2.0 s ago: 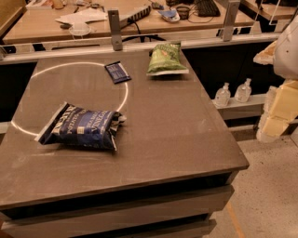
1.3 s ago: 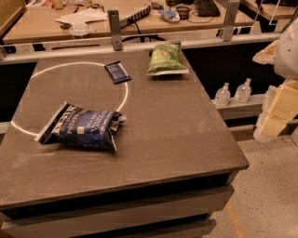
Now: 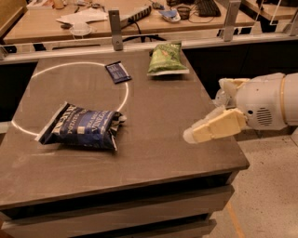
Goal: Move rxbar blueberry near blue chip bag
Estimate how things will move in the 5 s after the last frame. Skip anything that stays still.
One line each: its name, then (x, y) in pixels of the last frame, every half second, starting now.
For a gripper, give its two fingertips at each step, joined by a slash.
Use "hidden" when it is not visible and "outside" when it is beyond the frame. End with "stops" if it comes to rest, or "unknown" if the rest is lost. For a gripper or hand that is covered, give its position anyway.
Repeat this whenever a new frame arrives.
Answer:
robot gripper: (186, 137)/(220, 82) (179, 127)/(216, 77) (175, 126)/(215, 78) (150, 122)/(197, 85) (139, 114)/(188, 79) (127, 107)/(177, 75) (115, 101)/(162, 73) (112, 93)/(156, 68) (107, 88)/(150, 65) (101, 84)/(144, 62) (95, 83)/(138, 61)

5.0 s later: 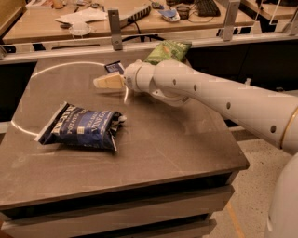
small dark blue rxbar: (118, 73) (118, 73) (118, 73) (118, 73) (120, 73) (126, 73) (131, 73) (142, 86) (145, 113) (143, 131) (140, 143)
blue chip bag: (81, 127) (81, 127) (81, 127) (81, 127) (81, 127) (81, 127) (81, 127) (81, 127) (81, 127) (77, 130) (76, 131)
robot gripper: (95, 83)/(138, 61) (94, 84)/(136, 63) (96, 85)/(135, 65) (105, 80)/(130, 67) (112, 77)/(128, 69) (119, 77)/(133, 68) (126, 78)/(138, 67) (140, 91)/(149, 79) (146, 120)/(152, 104) (145, 138)/(151, 121) (142, 149)/(148, 131)

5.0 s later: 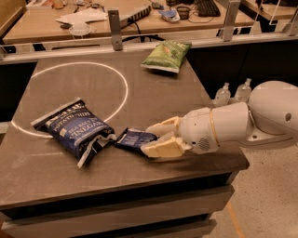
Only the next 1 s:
robot gripper: (142, 149)/(148, 131) (144, 155)/(153, 127) (152, 170)/(170, 111)

